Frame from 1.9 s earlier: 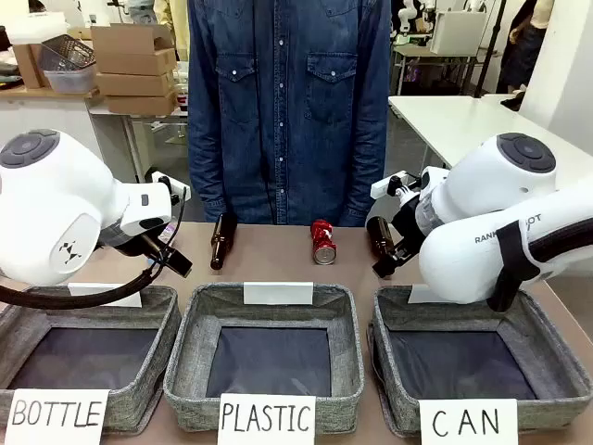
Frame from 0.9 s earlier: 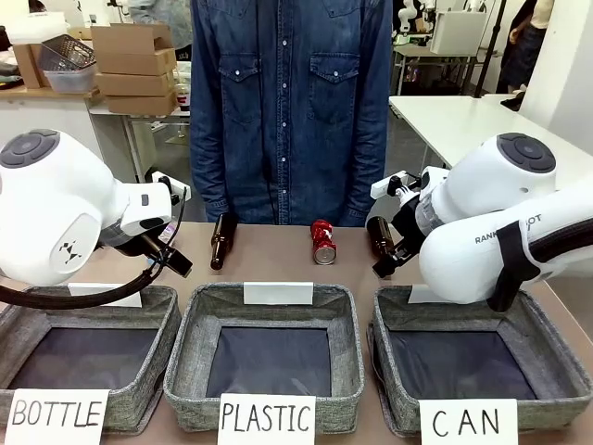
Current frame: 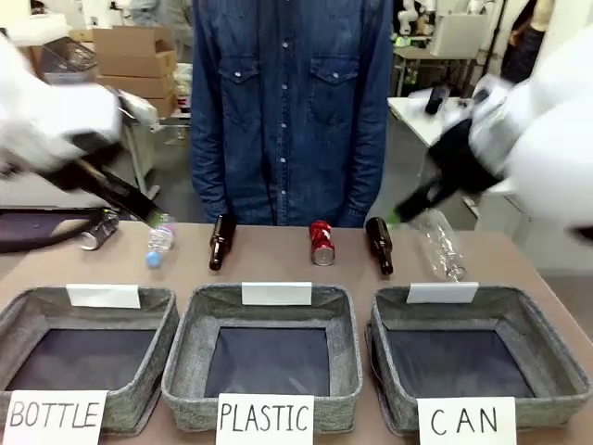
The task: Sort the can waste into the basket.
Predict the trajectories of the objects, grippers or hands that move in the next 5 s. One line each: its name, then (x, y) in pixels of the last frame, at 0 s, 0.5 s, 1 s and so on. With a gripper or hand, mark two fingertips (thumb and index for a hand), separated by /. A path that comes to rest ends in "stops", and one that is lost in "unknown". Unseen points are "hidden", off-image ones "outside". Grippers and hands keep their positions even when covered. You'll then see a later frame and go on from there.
brown glass bottle: (222, 240) (222, 240) (222, 240) (222, 240) (224, 241) (239, 50) hidden hidden (87, 354) (92, 357) (98, 359)
hand on the left: outside outside outside (233, 186)/(228, 194) (239, 223)/(218, 231) (237, 49)/(221, 49) (232, 0)/(216, 0) (162, 203)/(121, 205) (110, 355)/(52, 359) outside outside
robot's left gripper: (164, 234)/(130, 213) (137, 204)/(102, 181) (32, 165)/(43, 179) (7, 103)/(49, 154) (1, 104)/(44, 156) (16, 126)/(42, 173) (53, 186)/(39, 217) outside outside outside (29, 129)/outside
robot's right gripper: (419, 210)/(387, 229) (457, 175)/(423, 194) (505, 179)/(496, 152) (560, 151)/(574, 88) (562, 156)/(576, 93) stops

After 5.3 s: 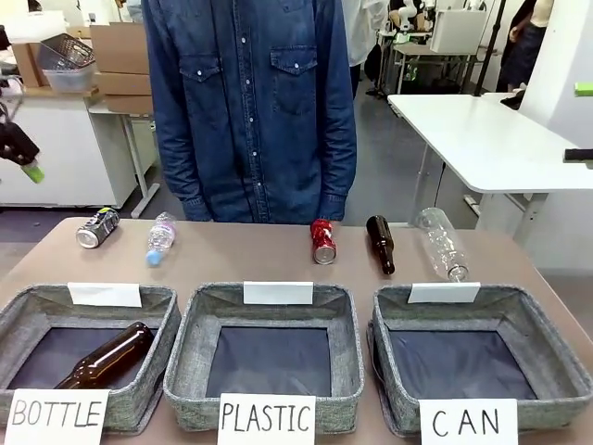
black drink can: (98, 228) (98, 228) (98, 228) (98, 228) (98, 228) (98, 228) (97, 228) (79, 201) (27, 266) (143, 263) (344, 270)
large clear plastic bottle: (442, 245) (442, 245) (435, 225) (429, 206) hidden (250, 239) (270, 353) stops
hand on the right: outside (390, 172)/(396, 183) (395, 188)/(419, 191) (359, 122)/(391, 120) (284, 73)/(308, 93) (263, 214)/(289, 258) (268, 289)/(271, 324) (316, 198)/(322, 206) outside outside (345, 226)/(357, 232)
robot's left gripper: (38, 179)/outside (40, 180)/outside (110, 220)/(77, 219) (112, 238)/(79, 236) (107, 238)/(93, 237) (102, 234)/(98, 234) (104, 234)/(94, 233) (91, 207)/(80, 206) (14, 303)/(23, 289) (36, 298)/(47, 283) (340, 295)/(353, 270)
robot's right gripper: (562, 156)/(575, 93) (562, 156)/(575, 93) (562, 156)/(575, 93) (562, 156)/(575, 93) (562, 156)/(575, 93) (562, 156)/(575, 93) (562, 156)/(575, 93) (563, 156)/(575, 92) (563, 156)/(576, 92) (563, 155)/(576, 92) outside

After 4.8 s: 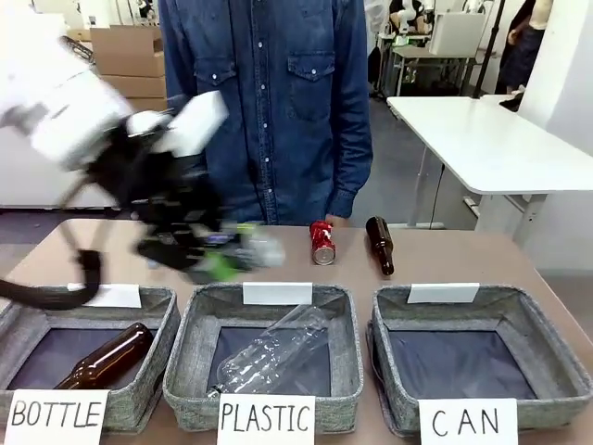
black drink can: (237, 249) (505, 301) (487, 311) (496, 329) (479, 354) (470, 334) stops
brown glass bottle: (381, 244) (381, 244) hidden (286, 17) hidden hidden (72, 164) (62, 353) stops
hand on the left: outside outside outside (232, 150)/(221, 155) (217, 0)/(202, 0) (177, 30)/(150, 29) (111, 178)/(50, 173) (79, 358)/(31, 357) (220, 197)/(213, 205) outside outside
hand on the right: (328, 226)/(335, 233) (371, 225)/(389, 231) outside (271, 4)/(285, 9) (274, 27)/(284, 29) (307, 148)/(316, 160) (337, 223)/(345, 229) (334, 218)/(338, 222) outside outside outside
robot's left gripper: (205, 272)/(216, 252) (484, 321)/(495, 296) (486, 330)/(495, 313) (501, 338)/(519, 310) (507, 336)/(527, 302) (501, 329)/(523, 290) (496, 331)/(517, 293) (495, 331)/(516, 294) (462, 314)/(478, 281) (287, 228)/(284, 211) (67, 195)/(71, 213)
robot's right gripper: outside outside outside outside outside outside outside outside outside outside (503, 196)/(499, 140)

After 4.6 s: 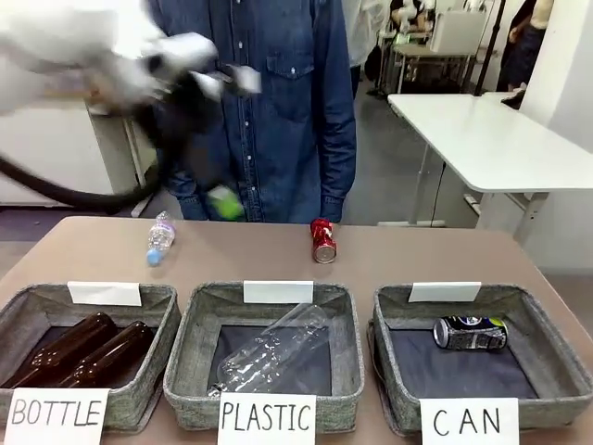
small plastic bottle with blue cap: (161, 239) (161, 239) (161, 239) (161, 239) hidden hidden hidden (214, 362) stops
hand on the left: outside outside (217, 201)/(209, 207) (178, 238)/(148, 240) outside outside outside (228, 244)/(208, 267) (218, 222)/(208, 230) outside outside
robot's left gripper: (244, 218)/(240, 206) (41, 184)/(51, 211) (18, 164)/(41, 206) stops
robot's right gripper: outside (481, 203)/(475, 146) (454, 206)/(446, 147) (455, 205)/(447, 145) (443, 213)/(419, 171) (463, 200)/(422, 191) (457, 203)/(416, 193) (403, 218)/(364, 212) (357, 233)/(319, 234) (336, 247)/(301, 252) (335, 250)/(316, 253)

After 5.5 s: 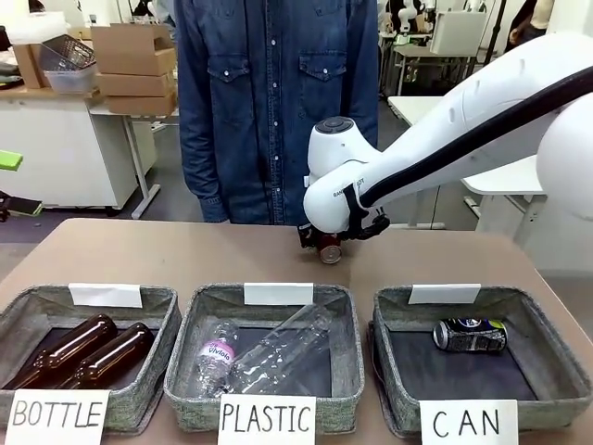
crushed red can: (327, 241) (326, 237) (345, 224) (458, 198) (543, 238) (543, 265) (514, 311) (466, 373) (453, 385) stops
robot's right gripper: (334, 249)/(315, 252) (328, 251)/(320, 252) (333, 240)/(324, 241) (445, 212)/(435, 214) (548, 267)/(538, 269) (555, 271)/(522, 281) (550, 270)/(519, 279) (552, 266)/(514, 276) (519, 230)/(492, 208) (498, 197)/(487, 150) (504, 204)/(488, 162)

